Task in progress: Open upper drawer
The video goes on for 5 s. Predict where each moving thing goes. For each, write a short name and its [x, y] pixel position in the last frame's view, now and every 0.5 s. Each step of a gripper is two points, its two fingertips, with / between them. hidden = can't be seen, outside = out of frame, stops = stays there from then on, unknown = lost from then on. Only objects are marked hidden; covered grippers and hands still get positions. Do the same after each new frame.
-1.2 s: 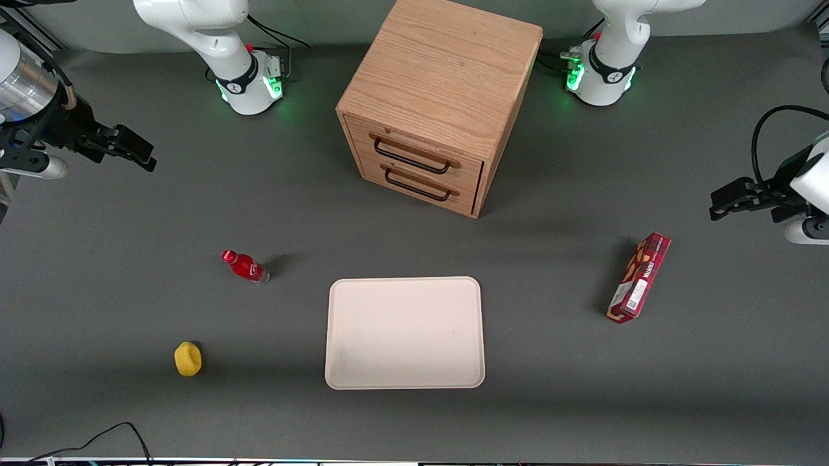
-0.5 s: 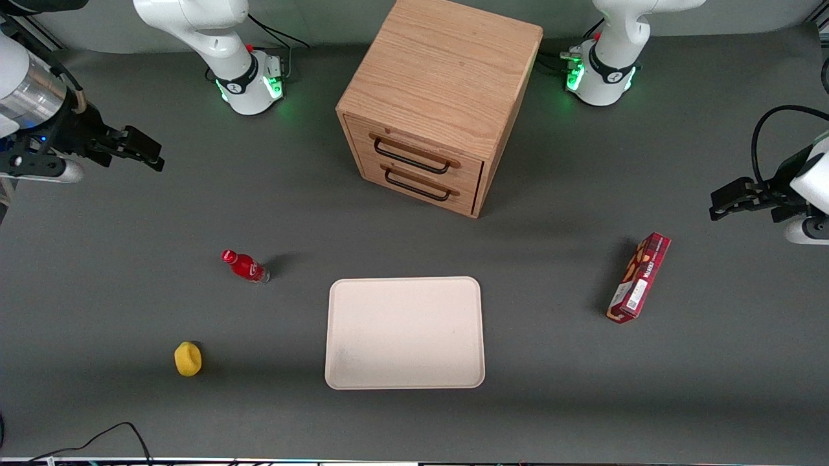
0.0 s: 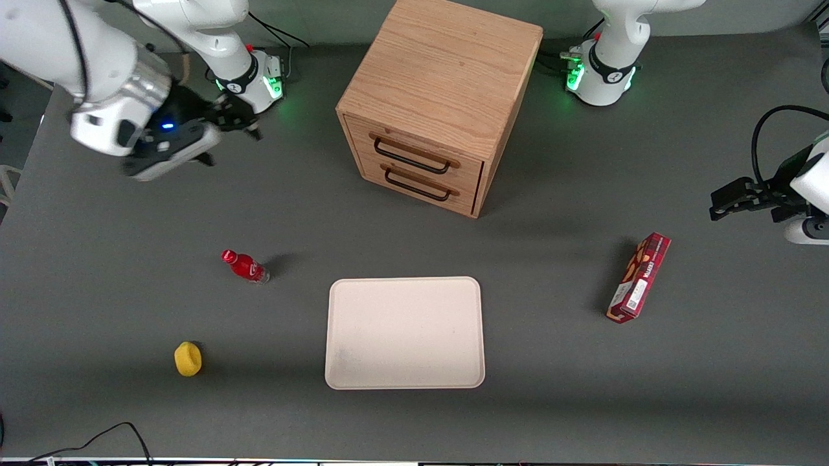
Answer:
upper wooden drawer with black handle: [433, 109] [433, 109] [433, 109] [433, 109] [431, 112] [425, 126] [418, 141] [409, 160] [400, 180] [394, 193] [391, 200]
gripper: [211, 161]/[256, 137] [319, 173]/[344, 133] [370, 190]/[389, 153] [395, 186]/[411, 151] [395, 190]/[412, 155] [395, 195]/[412, 160] [380, 231]/[399, 197] [366, 252]/[386, 220] [351, 273]/[373, 242] [323, 300]/[347, 267] [305, 303]/[332, 266]

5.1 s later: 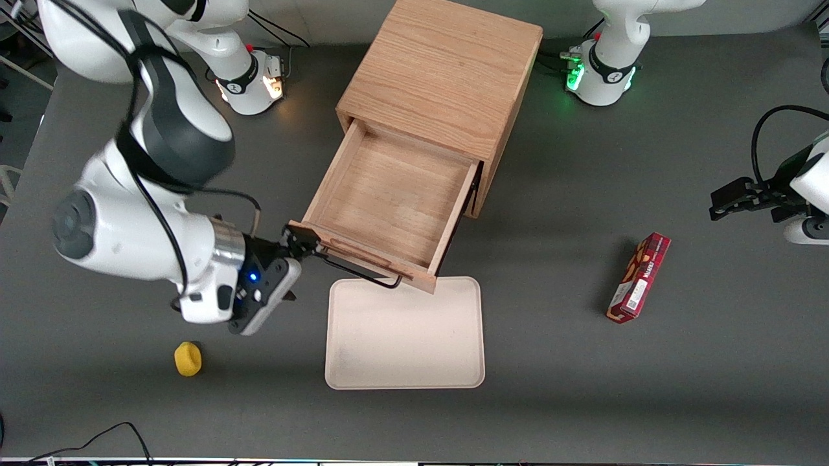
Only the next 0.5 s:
gripper: [296, 294]/[325, 256] [224, 212]/[273, 193]

